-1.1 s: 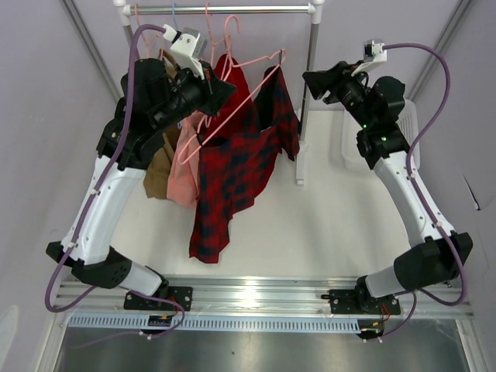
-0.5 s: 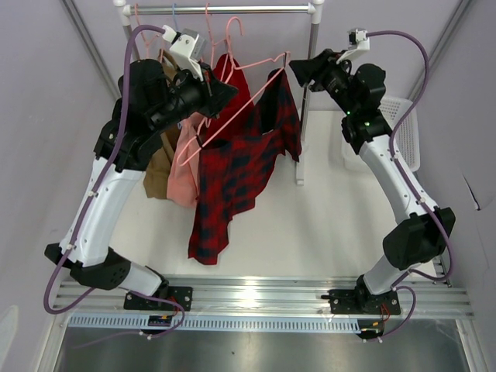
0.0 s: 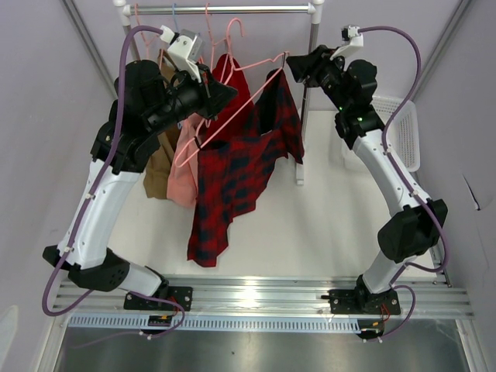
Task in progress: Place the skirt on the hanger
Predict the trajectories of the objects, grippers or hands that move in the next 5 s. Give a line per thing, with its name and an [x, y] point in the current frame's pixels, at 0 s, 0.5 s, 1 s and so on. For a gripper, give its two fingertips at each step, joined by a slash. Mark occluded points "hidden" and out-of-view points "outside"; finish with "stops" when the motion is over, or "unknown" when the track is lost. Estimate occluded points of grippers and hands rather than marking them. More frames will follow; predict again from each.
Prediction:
red and navy plaid skirt: [240, 166] [239, 167] [238, 171] [240, 171] [241, 163] [248, 148] [248, 140] [251, 140] [256, 142] stops
pink wire hanger: [231, 93] [232, 95] [231, 99] [234, 95] [236, 81] [236, 69] [244, 60] [248, 58] [254, 61] stops
robot's left gripper: [237, 90]/[237, 90] [238, 92]/[238, 92] [240, 96]/[240, 96] [241, 93]/[241, 93] [241, 72]/[241, 72] [241, 56]/[241, 56] [244, 47]/[244, 47] [249, 49]/[249, 49] [254, 59]/[258, 59] [233, 67]/[257, 70] [205, 146]/[228, 153]
robot's right gripper: [289, 58]/[300, 58] [285, 62]/[296, 62] [278, 73]/[287, 73] [269, 79]/[279, 77] [275, 83]/[295, 85] [291, 77]/[315, 82] [295, 83]/[319, 87] [293, 88]/[317, 92] [292, 95]/[316, 98] [307, 98]/[332, 103] [315, 138]/[340, 144]

